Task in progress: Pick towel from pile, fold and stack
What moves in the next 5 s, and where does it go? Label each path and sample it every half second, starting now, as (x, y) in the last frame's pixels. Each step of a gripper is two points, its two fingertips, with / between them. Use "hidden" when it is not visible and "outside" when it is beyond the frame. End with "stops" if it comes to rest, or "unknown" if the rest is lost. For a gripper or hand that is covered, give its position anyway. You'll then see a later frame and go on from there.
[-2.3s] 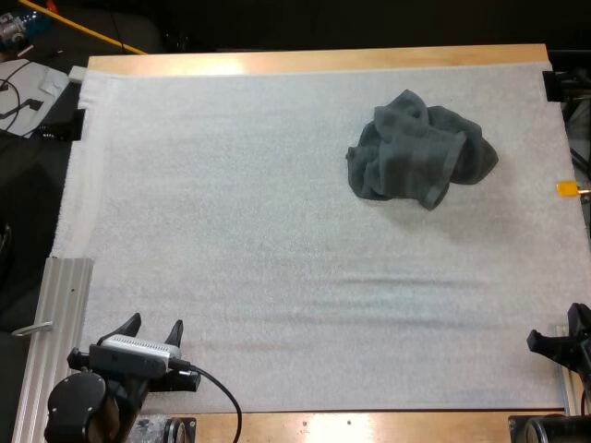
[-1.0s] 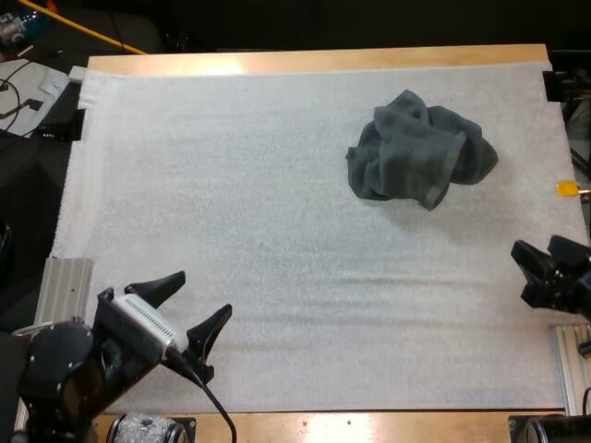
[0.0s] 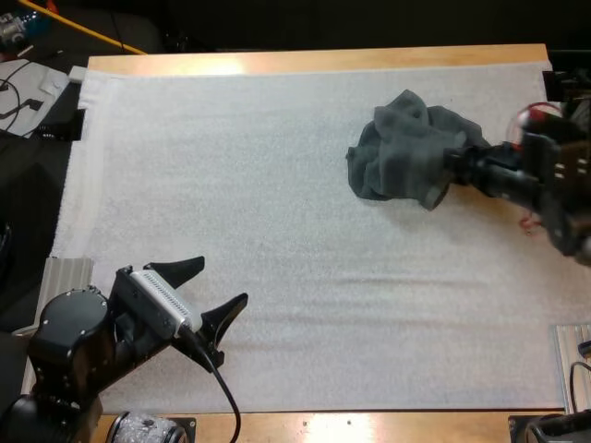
dark grey towel: (411, 152) (411, 152) (411, 152) (419, 149) (422, 165) (400, 221) (378, 277) (351, 265) stops
robot's left gripper: (223, 302)/(217, 258) (223, 301)/(217, 257) (225, 305)/(219, 260) (225, 306)/(219, 261) (225, 306)/(220, 261) (227, 307)/(221, 262) (227, 307)/(221, 262) (228, 307)/(222, 262) (228, 307)/(222, 262) (228, 308)/(222, 263) (225, 331)/(223, 282)
robot's right gripper: (459, 172)/(462, 136) (446, 166)/(449, 132) (435, 163)/(436, 138) (435, 138)/(435, 137) (466, 109)/(466, 108) (434, 183)/(434, 182) (371, 264)/(371, 264) (338, 213)/(338, 212) (334, 205)/(317, 166) (376, 238)/(354, 204) (400, 290)/(378, 258)

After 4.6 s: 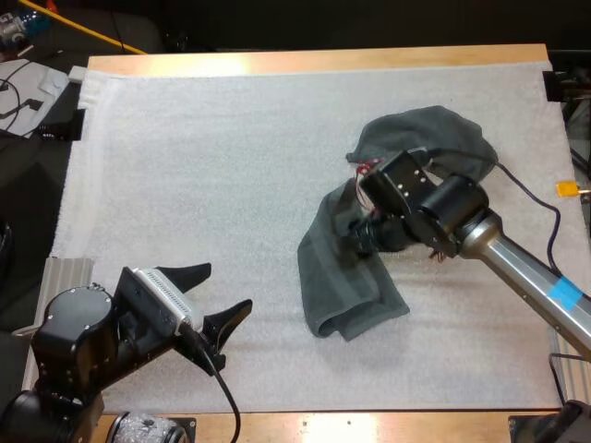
dark grey towel: (346, 265) (346, 265) (346, 265) (347, 264) (350, 258) (349, 246) (309, 224) (297, 230) (286, 235) (276, 239) (276, 239)
robot's left gripper: (228, 309)/(222, 264) (224, 336)/(223, 287) (224, 341)/(223, 292) (224, 341)/(223, 292) (223, 342)/(223, 293) (223, 342)/(223, 293) (223, 342)/(223, 293) (223, 342)/(223, 293) (223, 342)/(223, 293) (215, 345)/(216, 296) (212, 346)/(212, 297)
robot's right gripper: (382, 247)/(359, 214) (397, 294)/(377, 261) (381, 297)/(370, 273) (371, 296)/(365, 280) (365, 248)/(365, 246) (328, 190)/(328, 189) (269, 191)/(266, 180) (291, 229)/(272, 192) (336, 263)/(317, 232) (348, 299)/(334, 267) (334, 298)/(326, 266)

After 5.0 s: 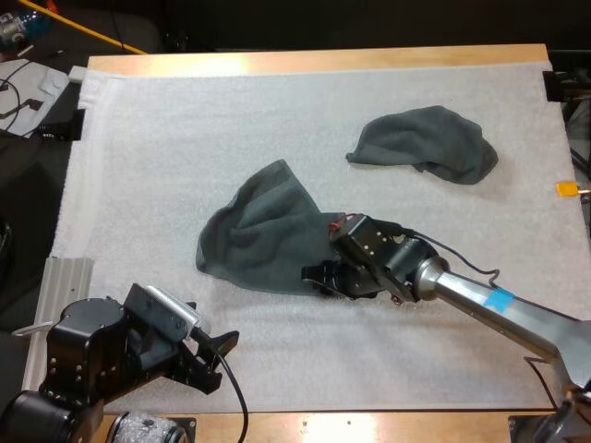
dark grey towel: (276, 239) (284, 242) (291, 246) (313, 262) (317, 265) stops
robot's left gripper: (212, 346)/(212, 297) (212, 346)/(212, 297) (212, 346)/(212, 297) (220, 342)/(225, 295) (242, 336)/(254, 291) (252, 323)/(272, 283) (257, 326)/(278, 290) (263, 320)/(273, 303) (269, 299)/(269, 299) (264, 300)/(264, 300) (254, 309)/(269, 283)
robot's right gripper: (334, 298)/(326, 266) (326, 284)/(324, 271) (338, 274)/(338, 274) (386, 296)/(385, 295) (399, 304)/(398, 304) (401, 306)/(401, 306) (401, 306)/(401, 305) (401, 306)/(401, 305) (400, 304)/(400, 303) (401, 301)/(400, 300) (399, 299)/(399, 299)

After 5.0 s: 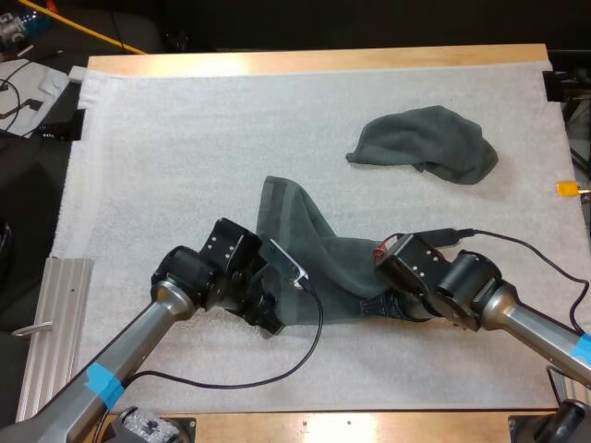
robot's left gripper: (254, 309)/(269, 283) (259, 322)/(274, 299) (264, 318)/(271, 308) (268, 304)/(268, 304) (259, 308)/(264, 300) (259, 313)/(276, 287) (266, 321)/(278, 303) (269, 317)/(269, 316) (260, 307)/(261, 304) (271, 319)/(291, 294) (277, 319)/(296, 296)
robot's right gripper: (399, 299)/(399, 299) (399, 299)/(398, 298) (398, 298)/(398, 297) (394, 291)/(394, 290) (396, 286)/(396, 285) (394, 285)/(393, 285) (394, 286)/(394, 285) (393, 284)/(392, 283) (395, 275)/(395, 275) stops

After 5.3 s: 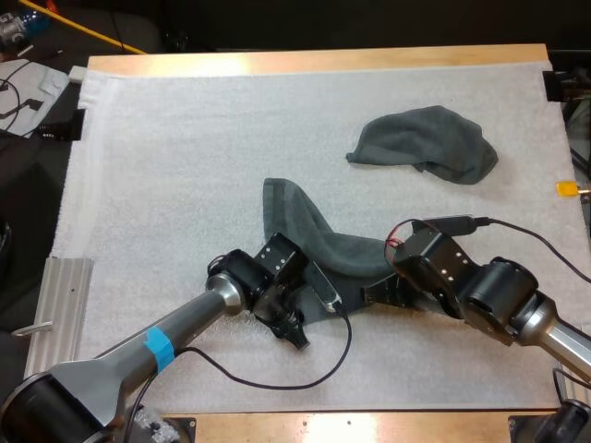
robot's left gripper: (278, 323)/(297, 301) (285, 318)/(286, 317) (288, 302)/(289, 301) (284, 306)/(296, 291) (283, 313)/(304, 289) (291, 308)/(294, 304) (291, 303)/(291, 302) (283, 312)/(299, 293) (280, 325)/(297, 306) (288, 317)/(289, 316) (288, 303)/(289, 302)

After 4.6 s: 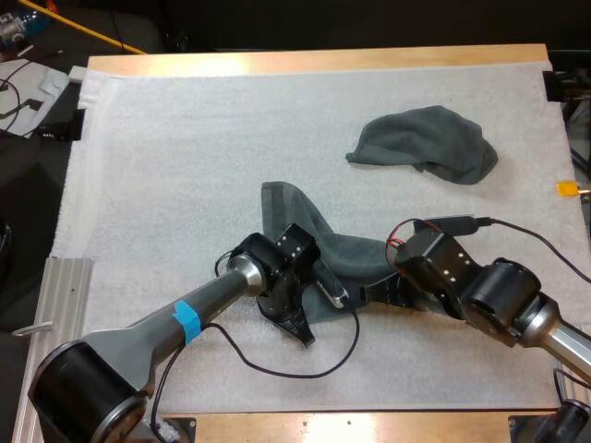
dark grey towel: (324, 265) (328, 271) (334, 288) (338, 306) (328, 296) (319, 273) (319, 256) (322, 242) (326, 235) stops
robot's left gripper: (288, 317)/(290, 316) (285, 300)/(286, 299) (267, 298)/(268, 296) (247, 297)/(248, 295) (276, 261)/(277, 260) (276, 215)/(277, 213) (274, 190)/(275, 189) (274, 188)/(279, 171) (265, 186)/(274, 148) (241, 208)/(251, 166) (217, 247)/(224, 202)
robot's right gripper: (396, 277)/(395, 276) (400, 270)/(400, 269) (413, 262)/(413, 261) (424, 297)/(423, 296) (385, 263)/(384, 262) (382, 218)/(382, 218) (381, 188)/(381, 188) (378, 180)/(379, 166) (377, 166)/(377, 127) (415, 188)/(409, 146) (450, 231)/(441, 187)

